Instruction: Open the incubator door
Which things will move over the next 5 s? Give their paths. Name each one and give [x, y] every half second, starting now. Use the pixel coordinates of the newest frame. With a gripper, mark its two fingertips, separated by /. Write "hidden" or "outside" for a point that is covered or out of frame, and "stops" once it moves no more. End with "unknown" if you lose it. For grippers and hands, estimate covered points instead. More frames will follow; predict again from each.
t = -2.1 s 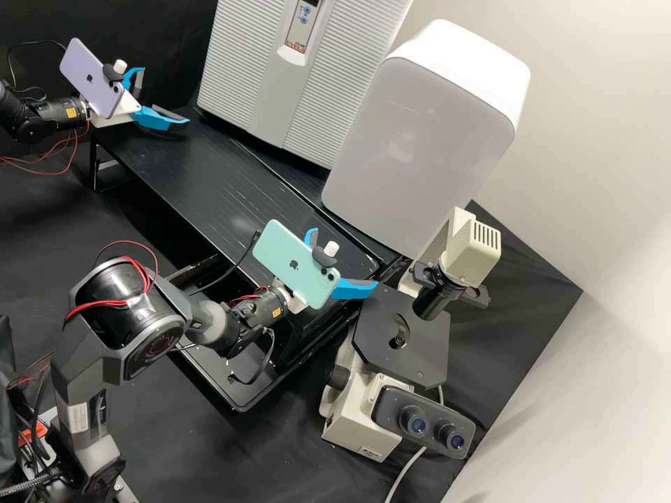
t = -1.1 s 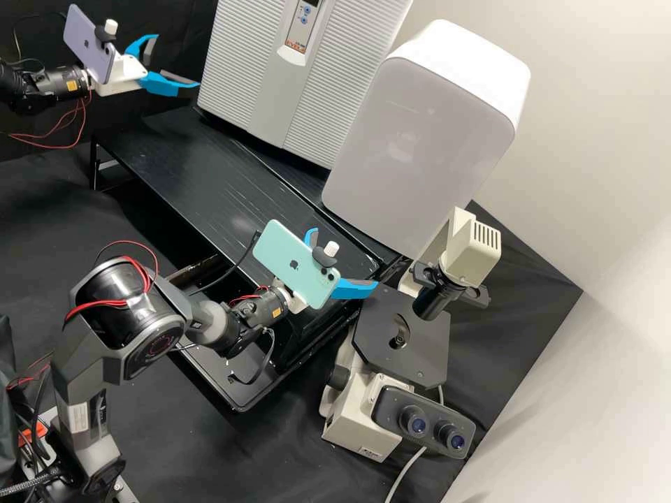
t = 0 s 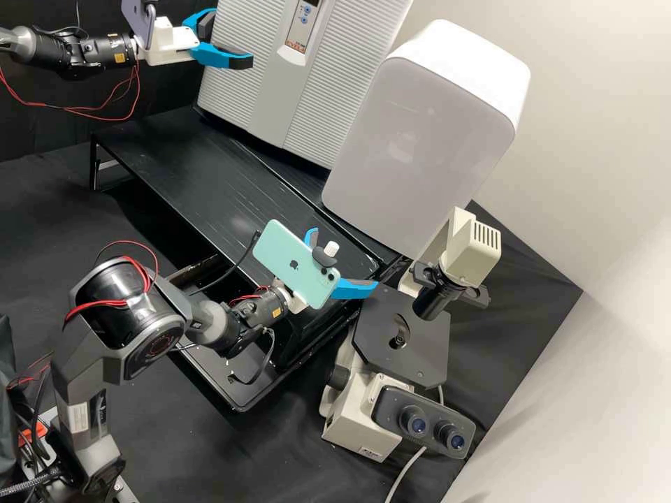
left gripper: [253, 62]/[217, 10] [253, 56]/[218, 5] [255, 49]/[219, 2] [257, 40]/[220, 0] [258, 37]/[220, 0] [258, 37]/[220, 0] [257, 38]/[220, 0] [257, 38]/[220, 0] [257, 38]/[220, 0] [257, 34]/[221, 0] [256, 26]/[226, 0]

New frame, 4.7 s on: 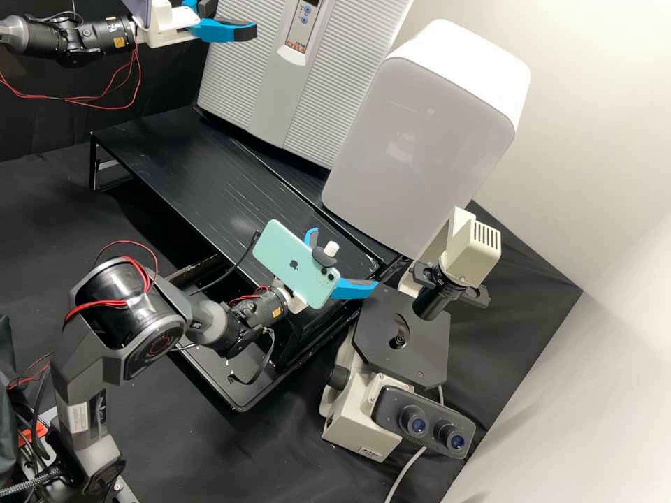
white ribbed incubator door: [298, 63] [298, 63] [298, 63] [298, 64] [298, 65] [297, 67] [297, 69] [298, 75] [326, 103] stops
left gripper: [257, 31]/[222, 0] [255, 22]/[229, 0] [251, 16]/[235, 1] [244, 14]/[233, 3] [238, 14]/[231, 5] [231, 18]/[225, 10] [224, 23]/[219, 15] [220, 41]/[216, 32] [216, 161]/[216, 155] [210, 110]/[208, 104] [201, 90]/[189, 67]

